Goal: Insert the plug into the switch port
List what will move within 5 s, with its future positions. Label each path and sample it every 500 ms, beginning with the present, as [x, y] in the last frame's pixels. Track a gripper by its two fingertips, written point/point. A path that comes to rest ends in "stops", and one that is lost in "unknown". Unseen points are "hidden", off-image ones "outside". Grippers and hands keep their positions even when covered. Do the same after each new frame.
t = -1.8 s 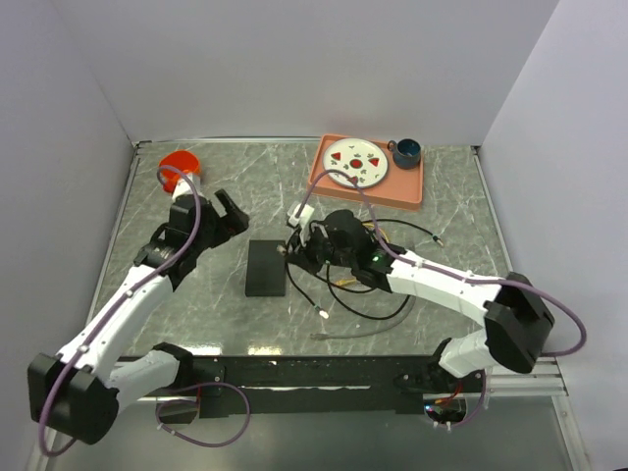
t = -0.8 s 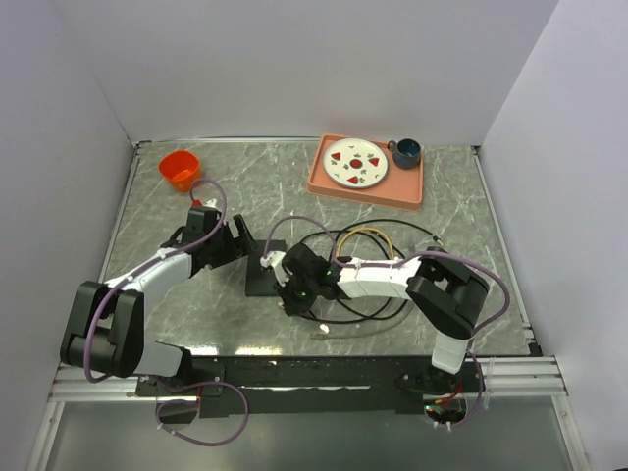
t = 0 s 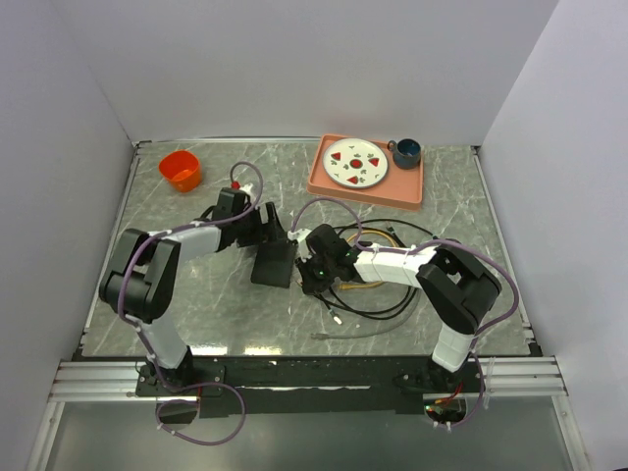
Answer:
black network switch: [275, 261] [276, 261] [277, 261] [277, 261] [275, 261] [271, 260] [270, 259] [269, 256] [266, 254] [264, 252] [262, 249]
robot's left gripper: [261, 241]/[285, 236] [269, 233]/[293, 231] [249, 241]/[277, 237] [254, 245]/[281, 241] [260, 247]/[285, 243] [259, 250]/[283, 245] [257, 250]/[281, 244] [253, 249]/[277, 242] [245, 249]/[271, 240] [228, 262]/[254, 251] [221, 251]/[245, 240]
robot's right gripper: [307, 290]/[308, 289] [307, 287]/[308, 286] [304, 288]/[305, 287] [301, 288]/[302, 287] [298, 288]/[299, 286] [293, 286]/[294, 285] [292, 287]/[293, 285] [289, 284]/[290, 282] [288, 281]/[289, 280] [277, 288]/[278, 286] [278, 287]/[279, 285]

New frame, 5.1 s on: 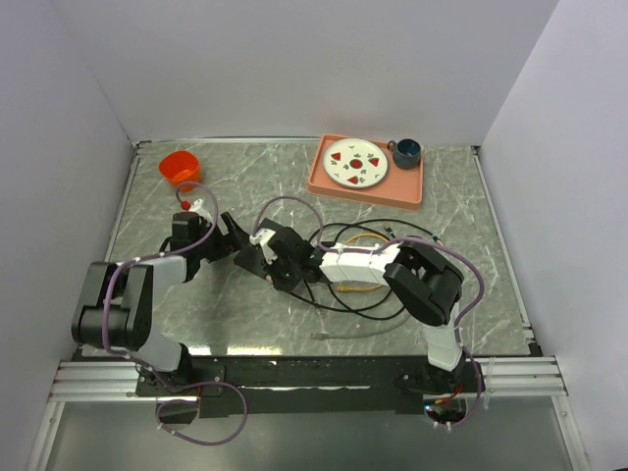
black network switch: [262, 248] [262, 248] [262, 248] [263, 249] [263, 249] [263, 249] [262, 249] [265, 251] [274, 252] stops
robot's left gripper: [230, 248]/[251, 238] [242, 244]/[260, 237] [246, 244]/[262, 238] [247, 245]/[262, 239] [247, 245]/[262, 238] [247, 244]/[262, 238] [247, 244]/[261, 238] [253, 244]/[263, 241] [258, 239]/[267, 236] [260, 251]/[270, 248] [261, 250]/[270, 247]
robot's right gripper: [279, 286]/[280, 285] [283, 286]/[285, 284] [283, 283]/[285, 281] [284, 279]/[285, 278] [283, 280]/[285, 278] [281, 282]/[282, 281] [279, 281]/[281, 280] [280, 283]/[282, 282] [281, 283]/[283, 282] [293, 282]/[295, 280] [292, 281]/[294, 280]

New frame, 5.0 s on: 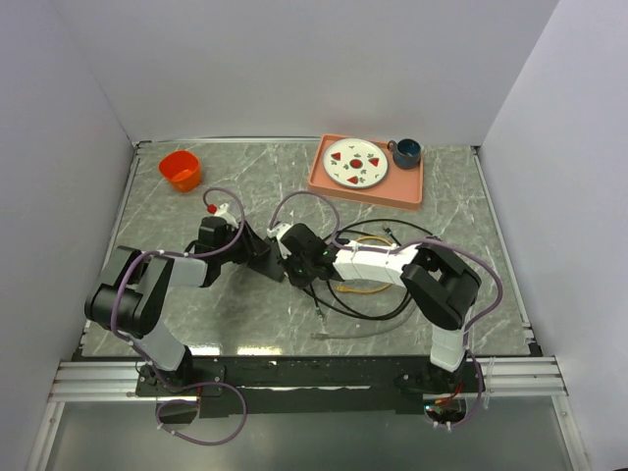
black network switch: [275, 255] [279, 255] [283, 255] [288, 256] [274, 260] [262, 263] stops
robot's left gripper: [261, 250]/[270, 247] [267, 250]/[276, 247] [270, 249]/[279, 246] [276, 249]/[285, 247] [264, 257]/[277, 254] [239, 273]/[265, 262] [265, 249]/[291, 247] [326, 255]/[343, 259] [345, 261]/[352, 262] [343, 257]/[343, 257] [340, 257]/[340, 257]
robot's right gripper: [292, 281]/[294, 280] [295, 285]/[297, 284] [297, 284]/[299, 283] [299, 285]/[301, 283] [297, 287]/[298, 285] [268, 271]/[284, 256] [312, 235]/[337, 226] [356, 236]/[382, 234] [363, 237]/[389, 237] [361, 241]/[386, 239] [351, 242]/[376, 232]

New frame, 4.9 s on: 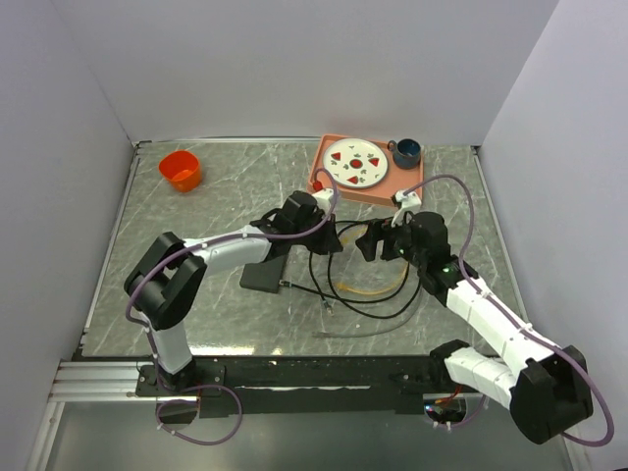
yellow cable: [374, 262] [369, 277] [366, 277] [362, 276] [357, 276] [352, 283] [348, 290] [344, 295] stops
robot's left gripper: [341, 248]/[341, 248] [331, 259]/[332, 259] [326, 259]/[326, 259] [315, 250]/[315, 250] [316, 255]/[316, 255] [318, 261]/[318, 261] [298, 237]/[320, 255] [285, 231]/[304, 242] [299, 243]/[308, 255] [311, 255]/[317, 266] [311, 254]/[318, 264]
robot's right gripper: [357, 241]/[382, 234] [334, 261]/[353, 244] [331, 261]/[332, 261] [331, 259]/[336, 253] [321, 266]/[336, 242] [321, 263]/[323, 257] [324, 259]/[324, 259] stops

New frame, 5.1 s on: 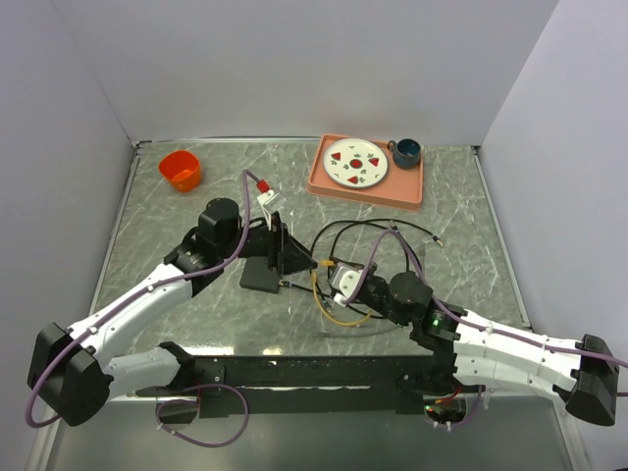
yellow cable: [342, 298] [343, 301] [344, 311] [338, 334] [339, 309] [339, 304] [337, 300] [330, 290] [323, 280] [326, 288] [329, 297]
robot's left gripper: [309, 253]/[316, 263] [292, 233]/[303, 249] [297, 242]/[306, 259] [298, 245]/[305, 263] [311, 267]/[313, 288] [314, 262]/[320, 278] [321, 271]/[322, 271] [314, 261]/[314, 261] [296, 262]/[296, 263] [307, 277]/[307, 278] [310, 282]/[310, 283]
robot's right gripper: [328, 258]/[328, 258] [334, 261]/[335, 260] [331, 288]/[331, 287] [327, 309]/[327, 308] [325, 274]/[325, 273] [329, 266]/[329, 266] [331, 265]/[331, 264] [313, 278]/[328, 241] [318, 287]/[323, 251] [315, 293]/[315, 273] [312, 286]/[312, 275]

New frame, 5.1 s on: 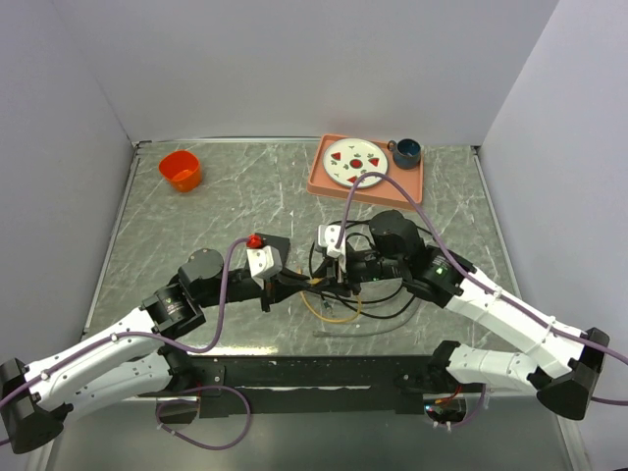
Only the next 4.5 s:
yellow cable: [330, 297] [328, 298] [325, 296] [318, 297] [310, 297] [307, 295] [304, 297] [302, 299] [300, 304] [298, 307]
robot's left gripper: [310, 282]/[310, 282] [309, 282]/[309, 282] [285, 239]/[310, 266] [231, 221]/[261, 224] [242, 241]/[267, 241] [253, 243]/[274, 243] [259, 234]/[279, 234] [251, 241]/[275, 239] [256, 248]/[277, 245] [260, 246]/[280, 244]
robot's right gripper: [311, 286]/[312, 276] [312, 283]/[312, 277] [313, 271]/[314, 266] [306, 270]/[307, 266] [296, 273]/[297, 269] [290, 266]/[292, 262] [290, 268]/[292, 265] [288, 271]/[291, 268] [291, 277]/[293, 274] [292, 271]/[294, 268]

